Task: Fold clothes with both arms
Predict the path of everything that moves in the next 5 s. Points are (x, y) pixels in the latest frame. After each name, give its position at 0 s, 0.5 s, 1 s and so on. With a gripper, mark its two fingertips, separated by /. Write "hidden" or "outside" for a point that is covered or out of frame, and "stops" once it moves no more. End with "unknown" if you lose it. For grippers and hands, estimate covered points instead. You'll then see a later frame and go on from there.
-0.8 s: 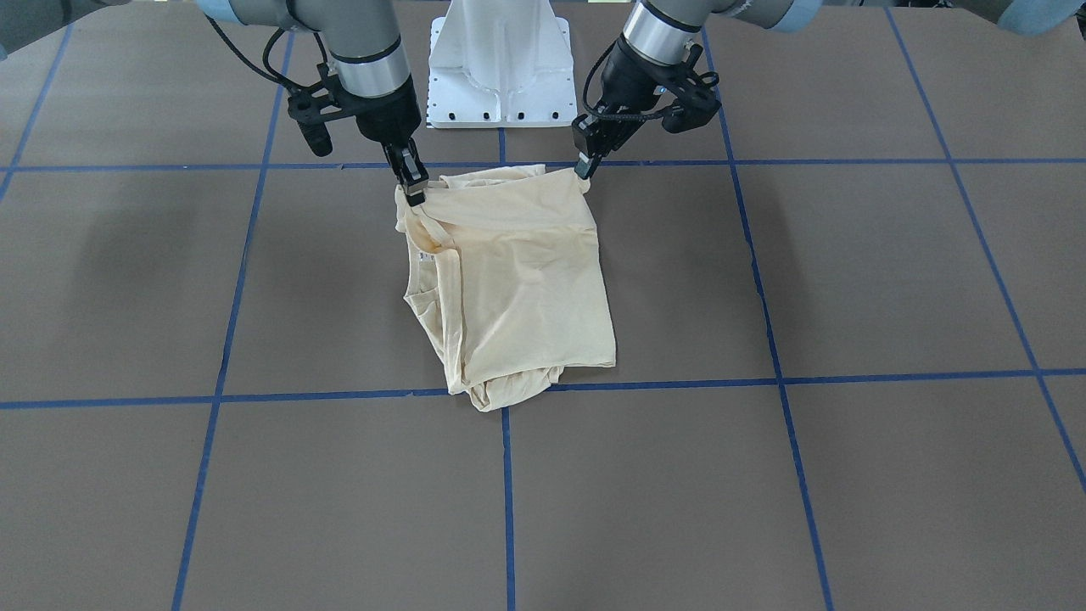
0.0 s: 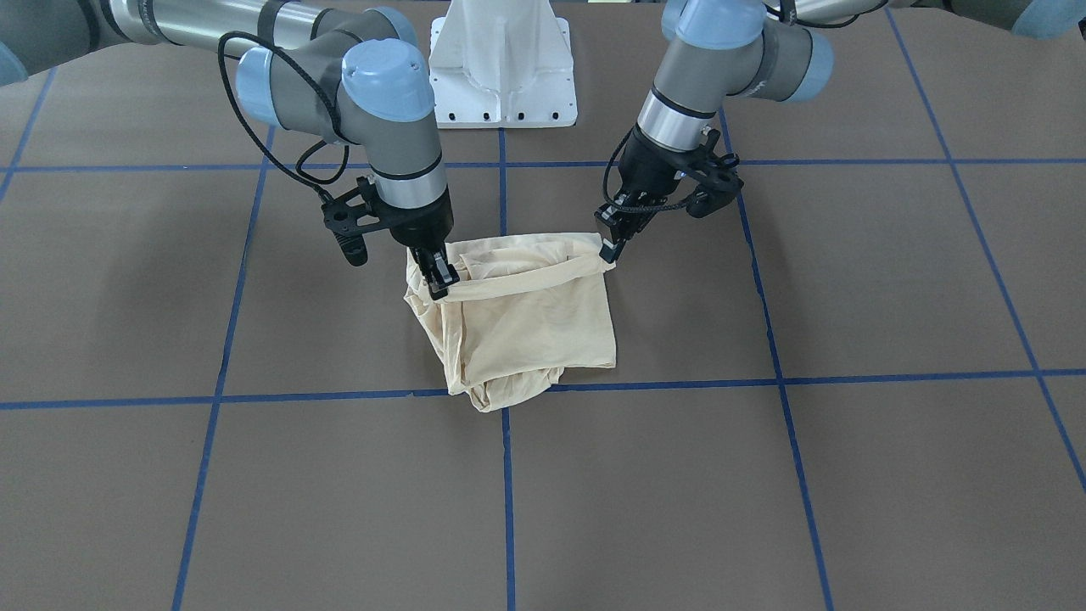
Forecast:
robot's left gripper: (607, 260)/(607, 260) (630, 326)/(629, 327) (673, 378)/(652, 390) (687, 376)/(662, 386) (772, 344)/(724, 342) (967, 325)/(897, 306) outside/(1072, 280) outside outside outside outside
robot's right gripper: (439, 295)/(439, 294) (444, 349)/(442, 348) (455, 430)/(431, 402) (402, 449)/(360, 405) (215, 453)/(160, 421) outside outside outside outside outside outside

